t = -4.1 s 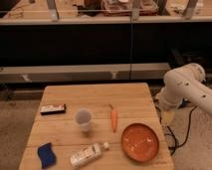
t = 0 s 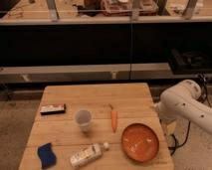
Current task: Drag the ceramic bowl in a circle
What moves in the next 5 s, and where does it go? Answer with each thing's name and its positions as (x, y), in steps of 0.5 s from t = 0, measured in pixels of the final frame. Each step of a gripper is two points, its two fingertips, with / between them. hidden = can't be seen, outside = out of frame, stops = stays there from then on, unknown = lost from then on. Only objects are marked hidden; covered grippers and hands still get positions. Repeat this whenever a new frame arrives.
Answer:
robot's right gripper: (167, 131)/(152, 108) (167, 132)/(150, 110) (167, 133)/(149, 112) (156, 134)/(139, 114) (153, 138)/(140, 116) (151, 138)/(140, 116) (149, 138)/(139, 116) (149, 138)/(143, 117) (150, 139)/(147, 119) (151, 140)/(153, 121) (149, 140)/(152, 122)

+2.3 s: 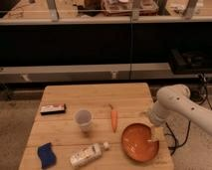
robot's right gripper: (152, 138)/(140, 116) (150, 138)/(140, 116) (148, 138)/(141, 117) (150, 138)/(146, 118) (151, 140)/(150, 121) (150, 139)/(153, 121) (150, 141)/(151, 122) (149, 142)/(150, 123) (148, 142)/(150, 123) (148, 142)/(150, 123) (148, 137)/(149, 127)

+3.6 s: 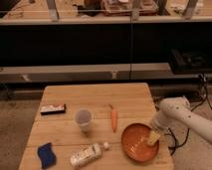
orange-brown ceramic bowl: (140, 143) (140, 142) (141, 140) (141, 139) (141, 138) (142, 137) (142, 136) (142, 134) (143, 133) (143, 132) (143, 131)
robot's right gripper: (149, 142)/(151, 123) (148, 142)/(150, 123) (148, 142)/(150, 123) (148, 136)/(149, 128) (149, 132)/(149, 131) (149, 132)/(149, 131) (148, 129)/(148, 128) (146, 125)/(146, 124) (145, 123)/(145, 122) (144, 120)/(144, 119) (142, 118)/(143, 117)

